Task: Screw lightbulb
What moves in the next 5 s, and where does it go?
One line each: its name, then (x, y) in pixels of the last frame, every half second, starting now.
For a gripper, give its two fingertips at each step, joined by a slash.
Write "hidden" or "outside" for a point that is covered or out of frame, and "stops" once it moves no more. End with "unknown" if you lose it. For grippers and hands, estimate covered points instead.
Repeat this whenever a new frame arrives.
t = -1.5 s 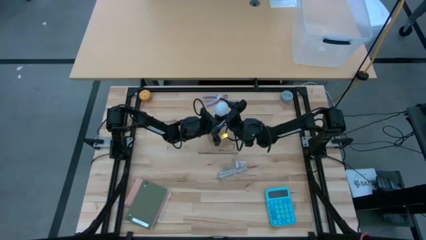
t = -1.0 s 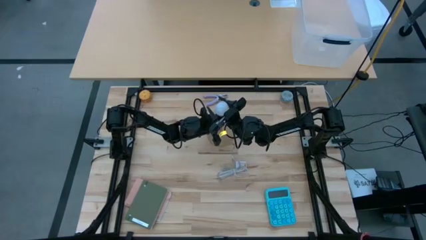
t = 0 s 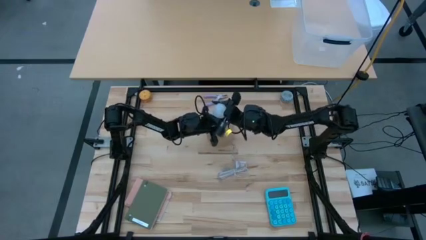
white lightbulb: (219, 112) (221, 117) (222, 122) (223, 125) (223, 126) (223, 117) (222, 111) stops
lamp with round wooden base and black socket: (222, 135) (223, 139) (223, 143) (223, 145) (224, 145) (223, 138) stops
robot's left gripper: (227, 127)/(227, 128) (228, 137)/(228, 138) (228, 144)/(227, 146) (227, 145)/(227, 147) (228, 143)/(228, 144) (227, 128)/(227, 130) (225, 123)/(226, 124) (225, 122)/(226, 123) (225, 122)/(225, 123) (226, 124)/(226, 125) (227, 129)/(228, 130)
robot's right gripper: (207, 112)/(212, 102) (209, 122)/(209, 111) (213, 131)/(209, 116) (216, 131)/(211, 112) (229, 127)/(227, 106) (226, 122)/(231, 103) (228, 120)/(238, 105) (215, 115)/(227, 102) (212, 109)/(221, 100) (210, 110)/(217, 101) (212, 114)/(216, 103)

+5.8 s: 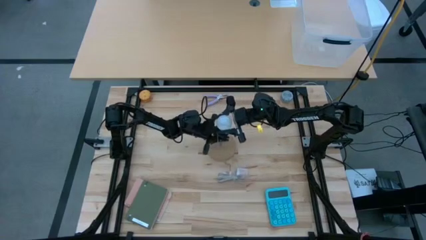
robot's left gripper: (227, 144)/(227, 145) (226, 148)/(226, 149) (228, 148)/(227, 149) (228, 146)/(228, 147) (230, 137)/(230, 138) (229, 131)/(229, 132) (229, 131)/(229, 132) (229, 131)/(229, 132) (229, 131)/(229, 133) (229, 136)/(229, 137) (229, 140)/(229, 141)
robot's right gripper: (217, 128)/(214, 115) (218, 133)/(213, 120) (216, 136)/(211, 120) (223, 134)/(217, 115) (229, 125)/(231, 105) (226, 123)/(234, 107) (216, 122)/(228, 109) (214, 116)/(225, 107) (214, 116)/(222, 108) (210, 119)/(217, 109) (209, 127)/(211, 114)

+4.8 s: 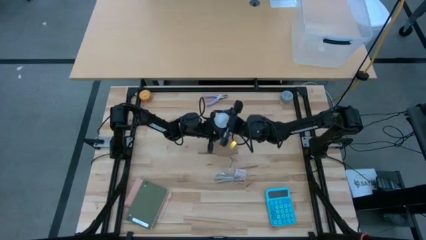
robot's right gripper: (209, 123)/(214, 111) (210, 128)/(210, 117) (219, 132)/(215, 123) (218, 133)/(213, 122) (225, 133)/(218, 117) (240, 121)/(238, 103) (235, 133)/(236, 116) (237, 131)/(243, 116) (231, 129)/(237, 114) (218, 122)/(227, 109) (218, 118)/(226, 106)

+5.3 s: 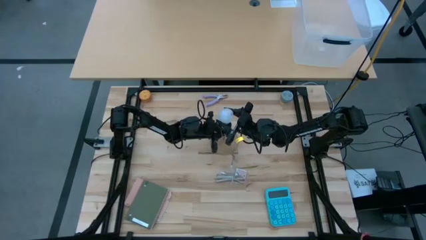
robot's left gripper: (229, 130)/(229, 131) (229, 133)/(229, 134) (229, 136)/(229, 137) (229, 140)/(229, 141) (229, 140)/(229, 141) (229, 142)/(229, 144) (229, 142)/(229, 144) (229, 142)/(229, 144) (229, 141)/(229, 143) (230, 136)/(230, 138) (229, 134)/(230, 135)
robot's right gripper: (217, 118)/(224, 107) (215, 120)/(220, 110) (215, 123)/(216, 112) (217, 129)/(216, 118) (218, 132)/(216, 121) (224, 135)/(220, 125) (222, 136)/(217, 125) (224, 132)/(218, 116) (235, 119)/(236, 102) (234, 131)/(237, 115) (223, 131)/(231, 115)

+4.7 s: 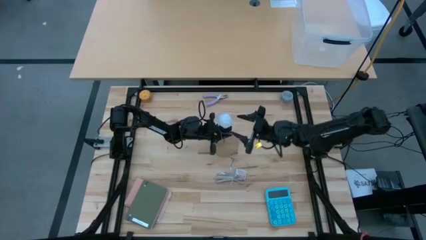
white lightbulb: (225, 121) (225, 121) (225, 121) (224, 120) (224, 120) (225, 123) (227, 115) (232, 111) (240, 118) (249, 128) (255, 139)
robot's left gripper: (229, 134)/(230, 135) (229, 134)/(230, 135) (230, 134)/(230, 135) (230, 135)/(230, 136) (230, 138)/(230, 140) (229, 142)/(229, 143) (229, 145)/(228, 146) (229, 143)/(229, 144) (228, 139)/(227, 147) (220, 133)/(219, 143) (193, 127)/(193, 134)
robot's right gripper: (231, 132)/(237, 116) (218, 129)/(227, 114) (215, 122)/(225, 108) (215, 122)/(221, 111) (216, 125)/(218, 113) (219, 129)/(217, 116) (219, 125)/(217, 112) (225, 111)/(227, 99) (233, 122)/(235, 111) (241, 131)/(243, 121) (246, 144)/(249, 136)

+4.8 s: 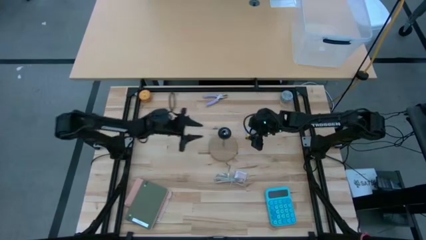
white lightbulb: (254, 135) (256, 143) (254, 145) (254, 147) (253, 149) (252, 151) (250, 153) (252, 152) (253, 151) (251, 152) (250, 153)
robot's left gripper: (204, 126)/(204, 136) (183, 129)/(183, 130) (181, 130)/(181, 130) (179, 130)/(179, 130) (174, 130)/(174, 130) (172, 131)/(172, 131) (170, 132)/(170, 132) (169, 132)/(169, 132) stops
robot's right gripper: (245, 138)/(248, 129) (247, 150)/(250, 143) (248, 151)/(251, 143) (248, 151)/(252, 144) (246, 152)/(250, 143) (244, 147)/(247, 135) (253, 134)/(255, 126) (265, 127)/(265, 127) (268, 133)/(268, 133) stops

